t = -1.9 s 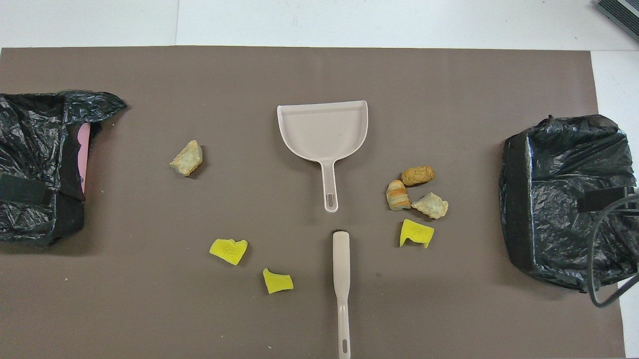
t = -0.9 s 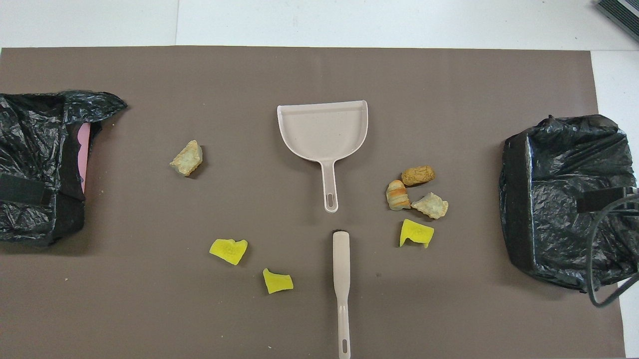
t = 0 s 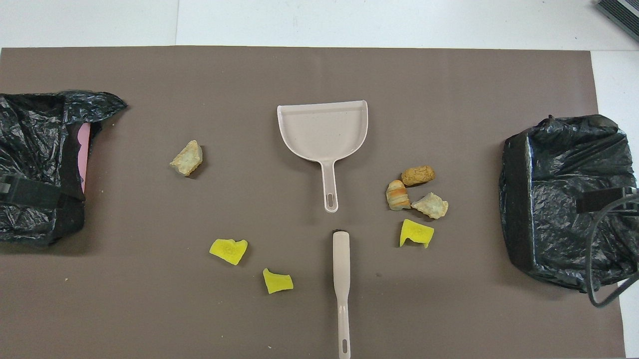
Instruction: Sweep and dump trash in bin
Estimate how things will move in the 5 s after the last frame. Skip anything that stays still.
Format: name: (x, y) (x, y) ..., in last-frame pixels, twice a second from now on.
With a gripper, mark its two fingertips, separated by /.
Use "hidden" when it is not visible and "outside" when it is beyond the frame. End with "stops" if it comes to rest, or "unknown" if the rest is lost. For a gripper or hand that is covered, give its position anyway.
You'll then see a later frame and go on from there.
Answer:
beige hand brush: (341, 293) (341, 293) (341, 293) (341, 293) (341, 293) (341, 293) (341, 293) (336, 293) (327, 300) (306, 315) (291, 323)
robot's left gripper: (59, 200)/outside (111, 221)/(48, 207) (198, 243)/(141, 229) (283, 268)/(234, 257) (332, 300)/(289, 290) (350, 313)/(312, 304) (352, 317)/(314, 310) (341, 313)/(326, 311) (332, 320)/(321, 318) (306, 342)/(295, 338) (279, 344)/(269, 340)
robot's right gripper: outside/(581, 204) outside/(581, 205) outside/(581, 205) outside/(581, 205) outside/(581, 205) outside/(581, 205) outside/(581, 205) outside/(584, 205) outside/(584, 205) (638, 206)/(577, 203) (581, 191)/(524, 194)

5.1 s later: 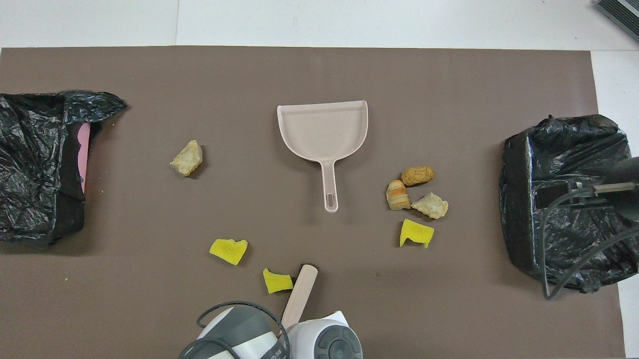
beige dustpan: (323, 140) (323, 140) (323, 140) (323, 140) (323, 140) (325, 139) (329, 135) (325, 139) (309, 176) (295, 200) (287, 211)
beige hand brush: (289, 324) (244, 281) (200, 235) (172, 216) (143, 213) (130, 214) (129, 215) (129, 216) (132, 216) (145, 220) (181, 228)
pale bread chunk with striped crust: (187, 158) (187, 158) (187, 158) (187, 158) (187, 158) (187, 158) (187, 158) (187, 158) (187, 158) (189, 157) (206, 155)
larger yellow sponge scrap: (229, 251) (229, 251) hidden hidden (181, 213) (181, 213) (181, 213) (181, 213) (181, 213) (184, 215) (206, 223)
small yellow sponge scrap: (278, 281) (256, 276) hidden (210, 202) (219, 198) (219, 198) (219, 198) (219, 198) (219, 198) (219, 199) (224, 201)
robot's left gripper: (270, 333)/(260, 329) (232, 296)/(221, 294) (208, 253)/(197, 252) (162, 237)/(150, 237) (144, 237)/(132, 237) (133, 240)/(121, 242) (138, 236)/(126, 237) (136, 237)/(125, 239) (138, 237)/(126, 239) (147, 239)/(136, 240) (182, 249)/(172, 248)
robot's right gripper: (560, 183)/(506, 185) (488, 165)/(441, 164) (417, 156)/(374, 151) (366, 157)/(327, 155) (346, 181)/(309, 183) (341, 189)/(321, 191) (340, 183)/(328, 185) (386, 179)/(376, 189) (372, 192)/(369, 205) (354, 200)/(353, 213) (345, 212)/(344, 225)

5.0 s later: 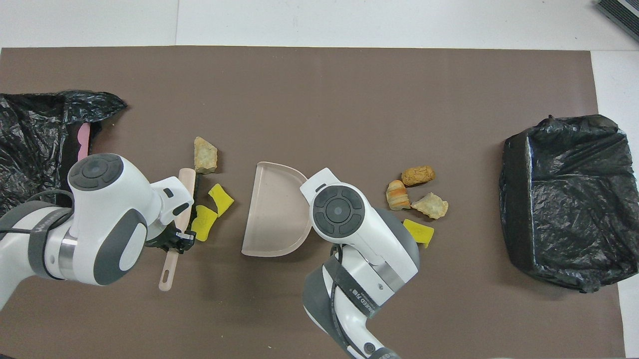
beige dustpan: (287, 211) (287, 211) (285, 209) (282, 204) (281, 204) (281, 204) (281, 204) (281, 204) (281, 204) (323, 191) (396, 174)
beige hand brush: (178, 227) (232, 245) (229, 230) (187, 198) (167, 172) (182, 164) (201, 189) (234, 222) (226, 226) (220, 228) (251, 259)
pale bread chunk with striped crust: (206, 155) (209, 157) (209, 157) (209, 157) (209, 157) (217, 160) (240, 171) (277, 200) (279, 201) (317, 187) (387, 170)
larger yellow sponge scrap: (204, 222) (255, 242) (266, 237) (257, 228) (256, 227) (256, 227) (256, 227) (260, 232) (255, 231) (293, 218) (360, 205)
small yellow sponge scrap: (221, 199) (275, 221) (283, 219) (281, 215) (280, 215) (280, 215) (280, 215) (284, 226) (284, 226) (323, 215) (395, 203)
robot's left gripper: (180, 248)/(169, 247) (234, 268)/(224, 265) (238, 251)/(227, 249) (184, 222)/(172, 219) (165, 182)/(154, 178) (174, 185)/(165, 180) (195, 211)/(187, 205) (227, 244)/(219, 237) (218, 248)/(209, 242) (218, 250)/(206, 247) (253, 272)/(241, 272)
robot's right gripper: (345, 212)/(344, 225) (345, 213)/(343, 226) (345, 214)/(343, 226) (340, 219)/(336, 231) (340, 220)/(336, 232) (340, 220)/(336, 232) (340, 220)/(336, 232) (340, 220)/(336, 232) (340, 220)/(336, 232) (381, 205)/(377, 217) (464, 188)/(461, 202)

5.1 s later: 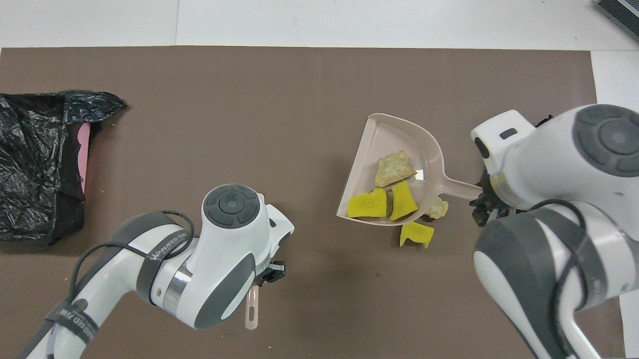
beige dustpan: (404, 173) (514, 180) (616, 195) (638, 201) (629, 209) (621, 217) (630, 206) (635, 192) (543, 171) (417, 148) (354, 141)
beige hand brush: (255, 263) (286, 308) (291, 322) stops
pale bread chunk with striped crust: (394, 169) (501, 177) (608, 191) (628, 197) (594, 198) (541, 194) (541, 194) (541, 194) hidden hidden (541, 194)
larger yellow sponge scrap: (367, 203) (476, 214) (584, 229) (614, 235) (597, 242) (561, 241) (566, 241) (565, 239) hidden hidden (565, 239)
small yellow sponge scrap: (402, 201) (512, 212) (621, 224) (636, 224) (620, 228) (590, 236) (590, 228) (589, 220) hidden hidden (593, 221)
robot's left gripper: (258, 278)/(246, 278) (291, 335)/(280, 335) (300, 348)/(289, 349) (301, 350)/(290, 351) (298, 349)/(287, 350) (318, 333)/(280, 336) (304, 246)/(260, 246) (244, 165)/(195, 163) (142, 164)/(81, 159) (117, 198)/(53, 191) (92, 191)/(30, 184)
robot's right gripper: (476, 187)/(472, 202) (606, 196)/(603, 212) outside outside outside outside outside outside (625, 175)/(617, 193) (463, 204)/(448, 213) (373, 201)/(359, 202)

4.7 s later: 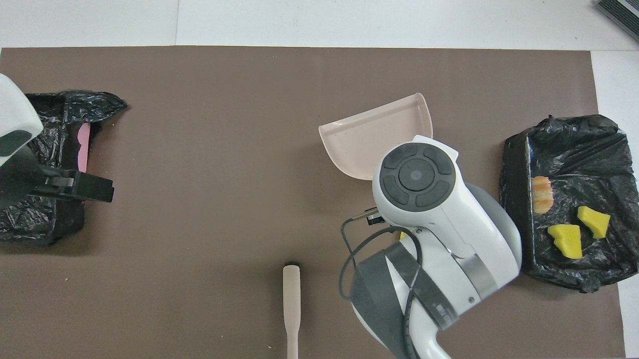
beige dustpan: (381, 144) (329, 139) (290, 142) (291, 149) stops
beige hand brush: (292, 323) (292, 323) (292, 323) (292, 323) hidden (292, 323) (292, 323) (292, 323) (292, 323) (292, 323) (306, 311)
robot's left gripper: (106, 194)/(44, 188) (84, 191)/(22, 183) (85, 193)/(23, 183) (85, 194)/(23, 183) (85, 194)/(23, 183) (85, 177)/(22, 166) (159, 150)/(106, 138) (236, 156)/(191, 146) (285, 165)/(246, 157) (296, 180)/(259, 172) (300, 188)/(263, 182)
robot's right gripper: (410, 207)/(395, 212) (329, 199)/(315, 198) (293, 197)/(280, 196) (296, 204)/(282, 203) (318, 212)/(277, 211) (322, 293)/(277, 295) (314, 342)/(274, 346) outside outside outside (313, 351)/(302, 352)

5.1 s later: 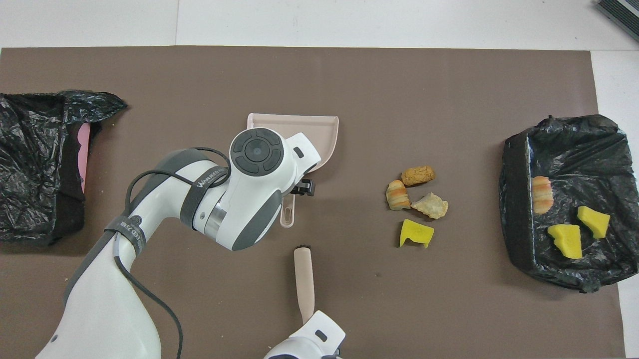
beige dustpan: (292, 151) (292, 151) (292, 151) (298, 154) (303, 170) (305, 201) (305, 234) (307, 235) stops
beige hand brush: (308, 310) (359, 276) (398, 251) (451, 225) (468, 226) (435, 240) (370, 254) (362, 256) (421, 235) (463, 199) (434, 192)
notched yellow sponge scrap: (416, 232) (416, 232) (416, 232) (416, 232) (416, 232) (398, 242) (363, 261) (356, 264) (363, 247) (361, 240) (361, 240)
orange-striped bread piece: (397, 195) (397, 195) (397, 195) (397, 195) (397, 195) (378, 199) (337, 204) (327, 204) stops
pale jagged bread piece: (430, 205) (430, 205) (430, 205) (430, 205) (430, 205) (401, 217) (343, 241) (334, 249) stops
brown nugget: (417, 176) (417, 176) (417, 176) (417, 176) (417, 176) (415, 173) (411, 170) (411, 170) (411, 170) (411, 170) (398, 176)
robot's left gripper: (300, 189)/(263, 184) (301, 197)/(270, 192) (297, 199)/(284, 197) (286, 208)/(274, 203) (265, 229)/(256, 218) (257, 260)/(252, 247) (256, 263)/(252, 250) (259, 261)/(255, 249) stops
robot's right gripper: (317, 347)/(306, 348) (373, 319)/(361, 320) (443, 272)/(431, 273) (496, 250)/(484, 252) (476, 264)/(465, 266) (442, 268)/(433, 271) (377, 292)/(367, 295) (394, 287)/(383, 289) (454, 269)/(442, 272) (487, 209)/(476, 214) (450, 221)/(441, 226)

